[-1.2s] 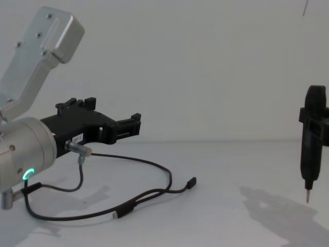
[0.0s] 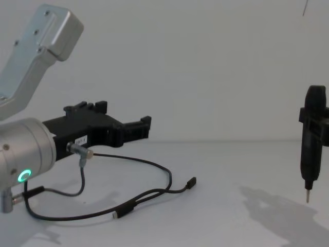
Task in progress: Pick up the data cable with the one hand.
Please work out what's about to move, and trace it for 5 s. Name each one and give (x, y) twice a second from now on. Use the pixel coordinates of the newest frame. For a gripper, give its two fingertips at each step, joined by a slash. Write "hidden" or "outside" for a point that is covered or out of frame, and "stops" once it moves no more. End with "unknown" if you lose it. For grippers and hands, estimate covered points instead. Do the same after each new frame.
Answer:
black data cable: (109, 185) (109, 185) (109, 185) (109, 185) (109, 185) (110, 185) (111, 186) (111, 187) (114, 188) (119, 190) (122, 191)
black test pen: (312, 140) (312, 140) (312, 140) (312, 140) (312, 140) (312, 140) (312, 140) (312, 140) (312, 140) (309, 135) (288, 109)
left gripper: (102, 107)/(147, 122) (103, 136)/(148, 153) (109, 158)/(153, 177) (115, 178)/(158, 200) (124, 185)/(165, 205) (136, 190)/(170, 206) (147, 195)/(167, 205) (155, 195)/(163, 199) (159, 179)/(166, 182) (163, 169)/(169, 173) (163, 165)/(171, 169)
right gripper: (303, 116)/(313, 113) (303, 116)/(313, 113) (303, 116)/(313, 113) (303, 116)/(313, 113) (303, 116)/(313, 113) (303, 116)/(313, 113) (303, 116)/(313, 113) (303, 116)/(313, 113) (303, 116)/(313, 113) (301, 111)/(310, 109) (283, 85)/(293, 84)

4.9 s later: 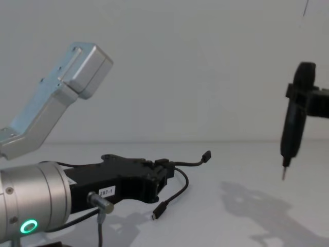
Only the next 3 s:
black test pen: (296, 116) (254, 82) (229, 74) (226, 80) (227, 90) (227, 96) (228, 99)
right gripper: (290, 92)/(301, 91) (253, 57)/(264, 58) (228, 49)/(239, 51) (224, 56)/(234, 58) (224, 66)/(234, 68) (224, 73)/(234, 75) (225, 77)/(235, 78)

